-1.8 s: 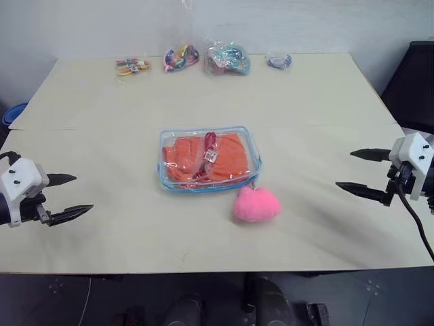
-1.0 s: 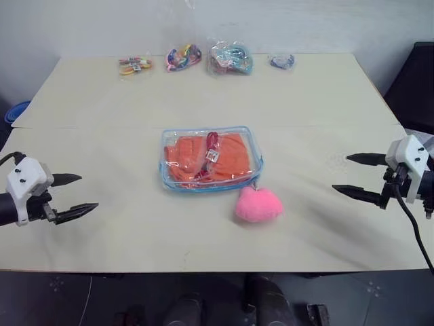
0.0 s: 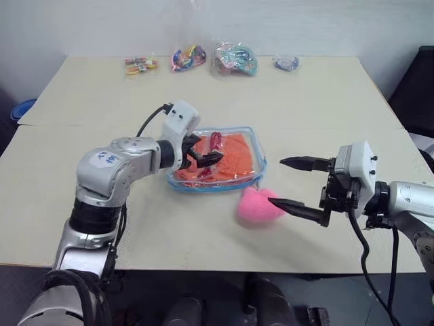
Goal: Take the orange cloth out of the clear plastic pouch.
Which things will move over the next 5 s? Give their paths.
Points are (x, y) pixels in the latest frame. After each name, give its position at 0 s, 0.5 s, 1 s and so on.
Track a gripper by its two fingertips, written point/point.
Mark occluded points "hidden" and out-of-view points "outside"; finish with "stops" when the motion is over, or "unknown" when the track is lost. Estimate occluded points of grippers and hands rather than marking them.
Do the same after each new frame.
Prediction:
red cord in clear packet: (212, 156) (213, 157) (158, 128) (95, 145) (41, 183) (44, 184) (45, 185) (45, 185) (45, 185) (43, 185) (41, 187)
clear pouch with blue trim: (215, 159) (213, 159) (209, 159) (208, 159) (209, 159) (209, 159) (209, 159) (209, 159) (210, 159) (208, 159) (204, 158)
orange cloth: (212, 159) (210, 159) (206, 159) (206, 159) (207, 159) (207, 159) (207, 159) (207, 159) (208, 159) (206, 159) (202, 158)
pink plush heart charm: (261, 205) (259, 205) (256, 205) (256, 204) (257, 204) (257, 204) (257, 204) (257, 205) (256, 205) (243, 203) (240, 202)
left gripper: (201, 139)/(224, 155) (218, 163)/(225, 168) (160, 133)/(161, 137) (100, 146)/(100, 150) (53, 179)/(56, 182) (128, 147)/(136, 168) (208, 169)/(208, 198) (249, 196)/(244, 225) (250, 204)/(250, 215) (235, 201)/(236, 208) (232, 200)/(233, 207)
right gripper: (279, 162)/(267, 198) (277, 160)/(264, 198) (267, 158)/(257, 198) (256, 159)/(251, 200) (248, 162)/(245, 202) (265, 163)/(258, 200) (280, 162)/(269, 197) (286, 163)/(273, 198) (285, 162)/(273, 196) (256, 153)/(250, 186) (250, 158)/(247, 180)

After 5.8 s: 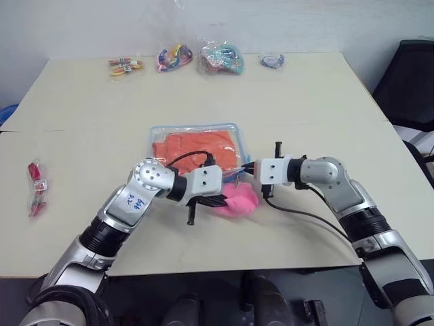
clear pouch with blue trim: (198, 156) (219, 156) (225, 160) (224, 164) (223, 168) (224, 168) (226, 168) (233, 174) (250, 195) (258, 182) (261, 174)
orange cloth: (196, 156) (217, 156) (223, 161) (223, 165) (223, 168) (223, 168) (225, 168) (231, 174) (248, 195) (256, 182) (259, 173)
pink plush heart charm: (235, 200) (186, 193) (157, 192) (152, 193) (149, 194) (150, 194) (150, 195) (154, 198) (173, 204) (180, 202) (186, 199)
left gripper: (227, 198)/(228, 204) (173, 189)/(174, 195) (142, 175)/(144, 188) (134, 157)/(140, 182) (136, 145)/(142, 178) (173, 152)/(169, 184) (187, 159)/(180, 185) (191, 172)/(189, 177) (208, 182)/(208, 188) (217, 181)/(217, 186) (223, 171)/(223, 175)
right gripper: (241, 166)/(243, 170) (260, 172)/(263, 177) (268, 174)/(267, 187) (270, 166)/(264, 193) (271, 158)/(260, 197) (268, 155)/(255, 195) (267, 154)/(253, 194) (268, 151)/(252, 191) (267, 164)/(252, 203) (266, 181)/(255, 214) (262, 203)/(258, 214)

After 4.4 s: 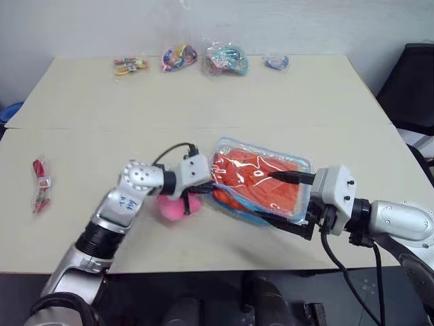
clear pouch with blue trim: (258, 183) (261, 175) (258, 171) (257, 168) (255, 166) (247, 157) (245, 157) (245, 156) (243, 154) (250, 160) (256, 162)
orange cloth: (255, 184) (259, 174) (257, 171) (256, 168) (252, 166) (245, 157) (245, 157) (244, 156) (242, 154) (248, 164) (258, 197)
pink plush heart charm: (179, 203) (186, 199) (187, 198) (189, 198) (189, 197) (188, 198) (189, 197) (189, 196) (189, 196) (189, 196) (193, 194)
left gripper: (216, 183)/(215, 188) (223, 172)/(223, 176) (223, 170)/(222, 173) (223, 167)/(222, 170) (223, 166)/(222, 170) (224, 166)/(223, 169) (222, 168)/(222, 171) (223, 168)/(222, 171) (223, 167)/(222, 170) (220, 165)/(219, 168) (221, 163)/(220, 166)
right gripper: (268, 175)/(254, 213) (260, 206)/(256, 217) (271, 192)/(265, 202) (275, 178)/(261, 202) (271, 171)/(259, 194) (266, 162)/(252, 183) (264, 165)/(251, 181) (260, 163)/(252, 176) (256, 162)/(251, 167) (254, 179)/(253, 183) (269, 194)/(267, 202)

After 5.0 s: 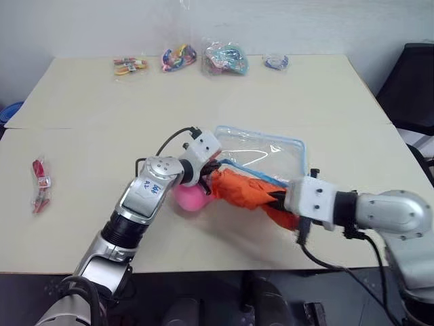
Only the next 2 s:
clear pouch with blue trim: (256, 162) (245, 162) (238, 162) (237, 162) (235, 162)
orange cloth: (258, 197) (338, 157) (364, 151) (361, 182) (359, 194)
pink plush heart charm: (193, 194) (184, 196) (179, 196) stops
left gripper: (221, 163)/(220, 166) (203, 156)/(210, 175) (200, 142)/(207, 170) (212, 140)/(213, 172) (214, 139)/(213, 173)
right gripper: (269, 194)/(267, 202) (361, 133)/(360, 142) (393, 133)/(392, 140) (386, 183)/(385, 189) (386, 203)/(377, 223)

